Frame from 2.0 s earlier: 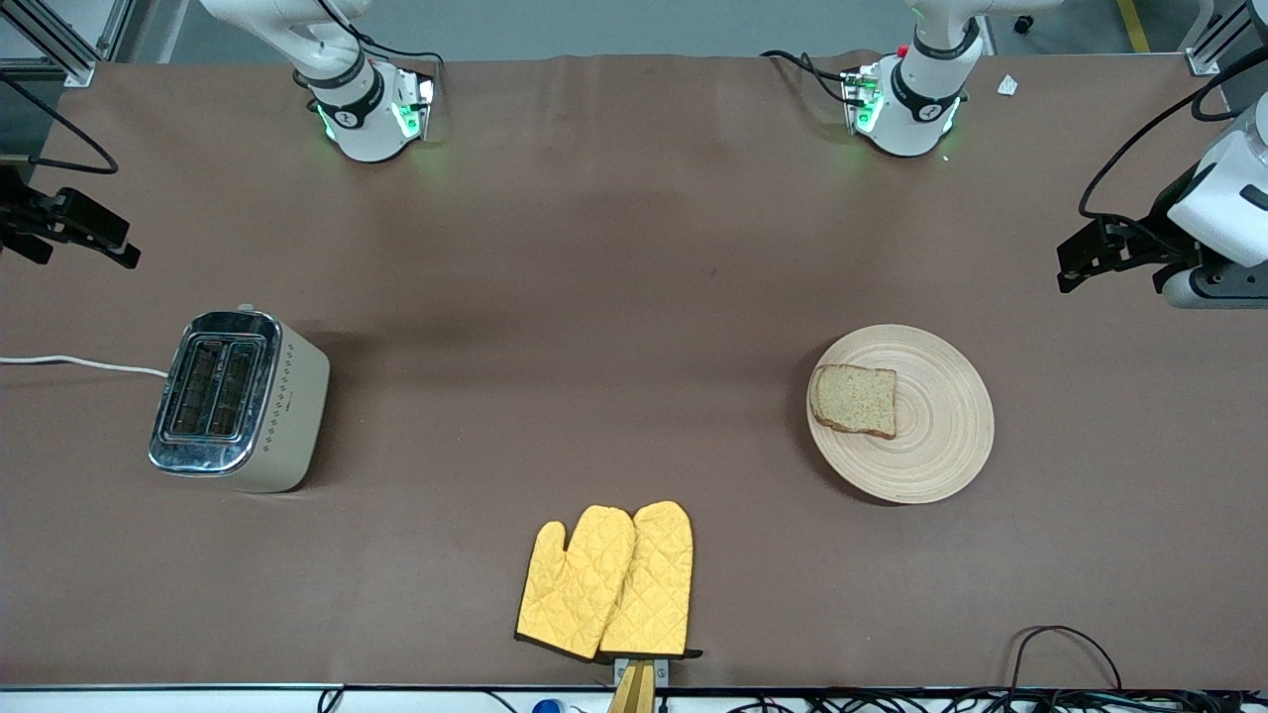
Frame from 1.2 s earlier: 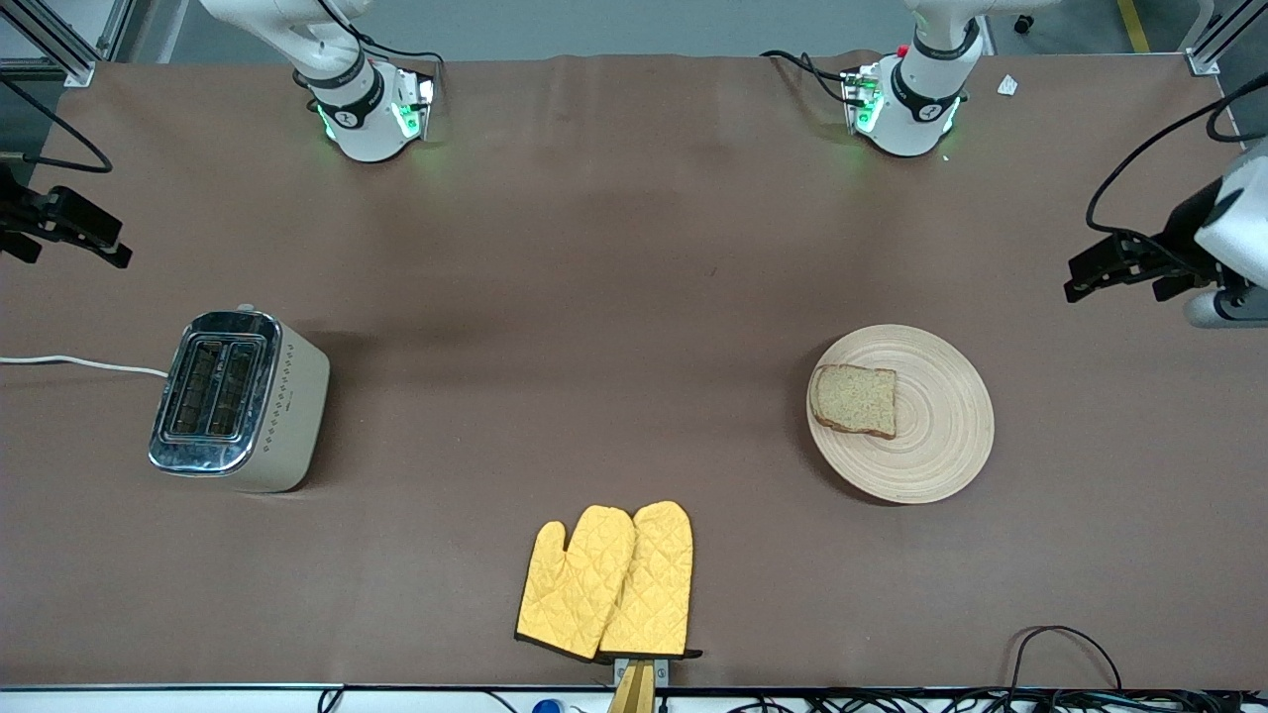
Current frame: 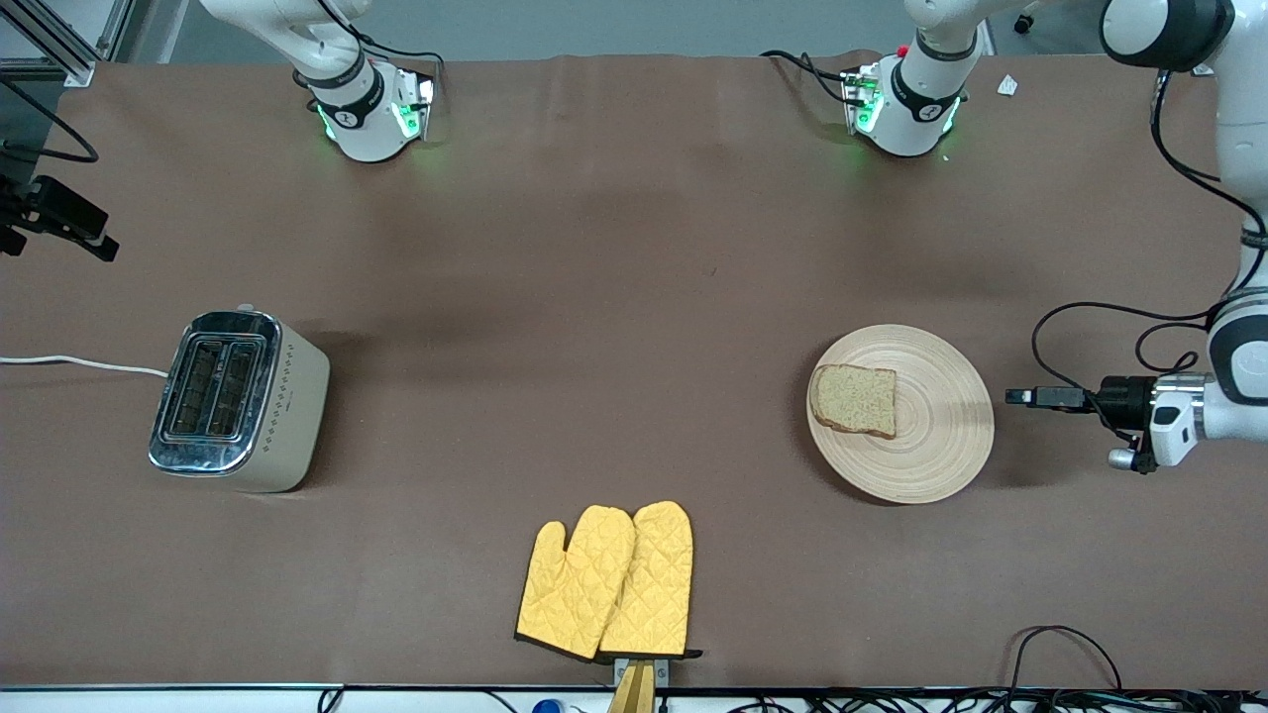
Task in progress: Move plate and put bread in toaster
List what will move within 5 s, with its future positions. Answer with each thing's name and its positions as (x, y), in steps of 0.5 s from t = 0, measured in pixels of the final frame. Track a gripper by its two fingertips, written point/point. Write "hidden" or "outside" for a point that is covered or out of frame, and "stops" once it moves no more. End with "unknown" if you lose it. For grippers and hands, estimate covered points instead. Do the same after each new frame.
round wooden plate: (900, 414) (900, 414) (900, 414) (894, 412) (832, 412) (686, 426) (586, 427) (531, 414) stops
slice of bread: (856, 400) (856, 400) (856, 400) (849, 396) (789, 394) (645, 410) (545, 415) (492, 404) stops
robot's left gripper: (1006, 397)/(1025, 401) (971, 405)/(984, 410) (963, 407)/(970, 413) (964, 409)/(965, 412) (910, 418)/(911, 419) (768, 426)/(769, 427) (633, 421)/(636, 421) (587, 399)/(590, 400) (605, 426)/(625, 429) (707, 460)/(741, 466) (873, 428)/(919, 444)
robot's right gripper: (25, 249)/(112, 254) (26, 249)/(113, 254) (26, 249)/(113, 254) (29, 249)/(115, 254) (36, 254)/(121, 259) (52, 237)/(135, 242) (65, 242)/(144, 248) (206, 321)/(272, 328) (307, 365)/(364, 376) (371, 387)/(424, 401) (403, 395)/(453, 410)

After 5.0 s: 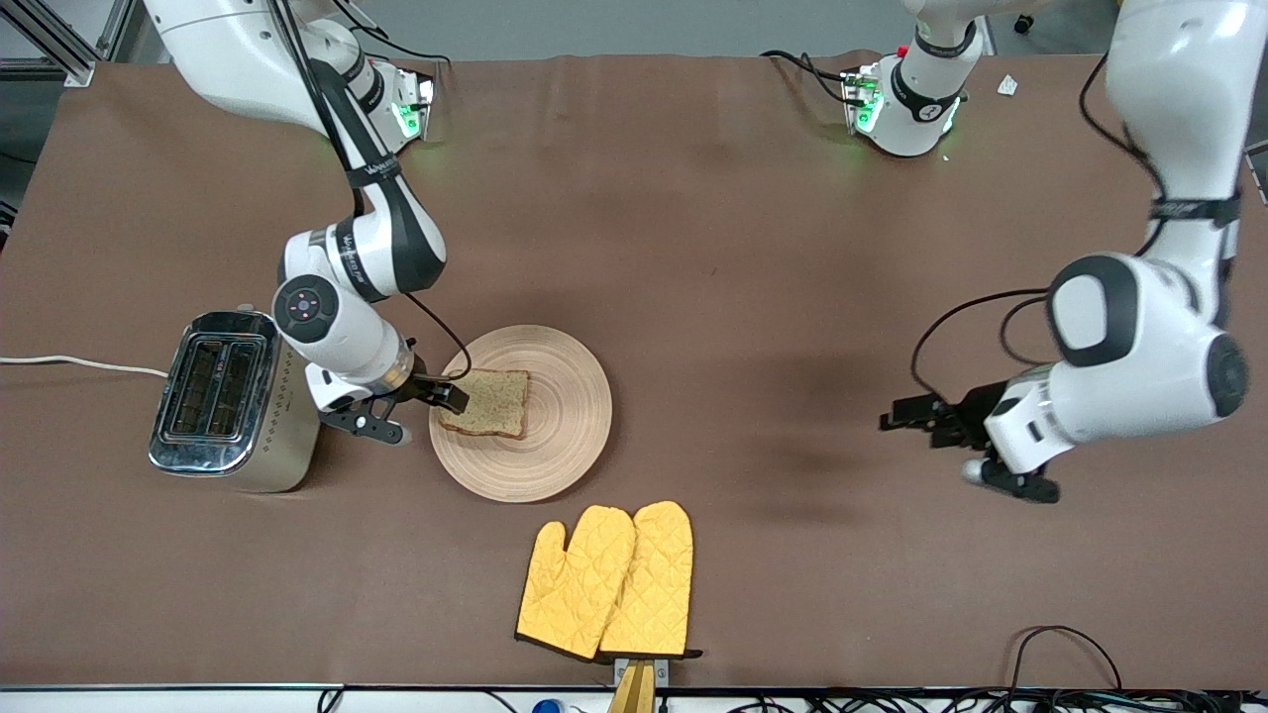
slice of bread: (483, 402) (483, 402) (483, 402) (483, 402) (483, 402) (485, 404) (485, 404) (469, 399) (408, 351) (304, 337) (212, 353)
robot's left gripper: (882, 423)/(929, 439) (983, 357)/(1050, 373) (1043, 319)/(1124, 334) (1076, 302)/(1161, 314) (1062, 294)/(1147, 304) (1064, 291)/(1149, 300) (1065, 293)/(1149, 301) (1076, 290)/(1161, 298) (1083, 290)/(1168, 296) stops
robot's right gripper: (406, 394)/(456, 409) (422, 387)/(462, 399) (426, 388)/(456, 397) (430, 389)/(454, 396) (435, 391)/(452, 397) (440, 393)/(447, 396) (443, 394)/(444, 395) (436, 387)/(437, 388) (369, 330)/(370, 330) (255, 320)/(257, 321) (153, 327)/(156, 327)

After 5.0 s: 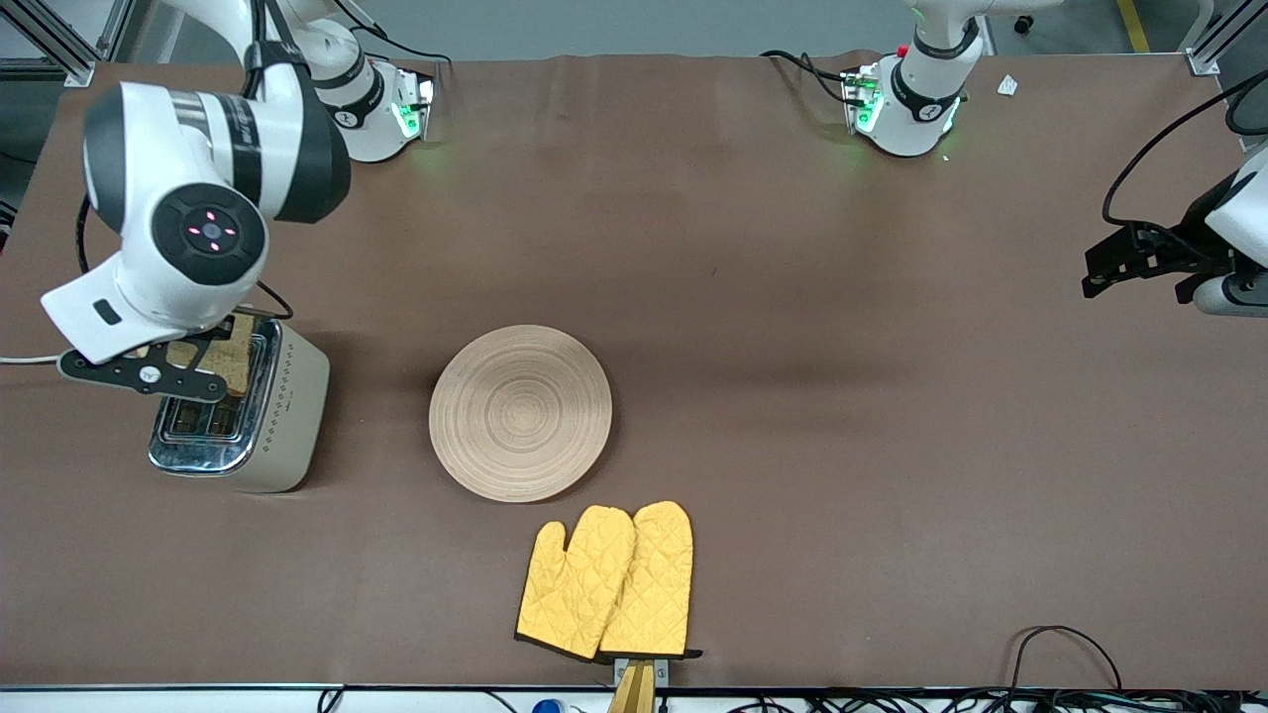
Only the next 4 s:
slice of bread: (206, 355) hidden hidden hidden hidden hidden hidden hidden (220, 394)
robot's right gripper: (150, 328)/(153, 329) (157, 351)/(159, 351) (144, 361)/(146, 362) (153, 367)/(155, 367) (162, 365)/(164, 366) (191, 378)/(193, 379) (187, 387)/(210, 394) (176, 349)/(247, 379) (169, 263)/(238, 304)

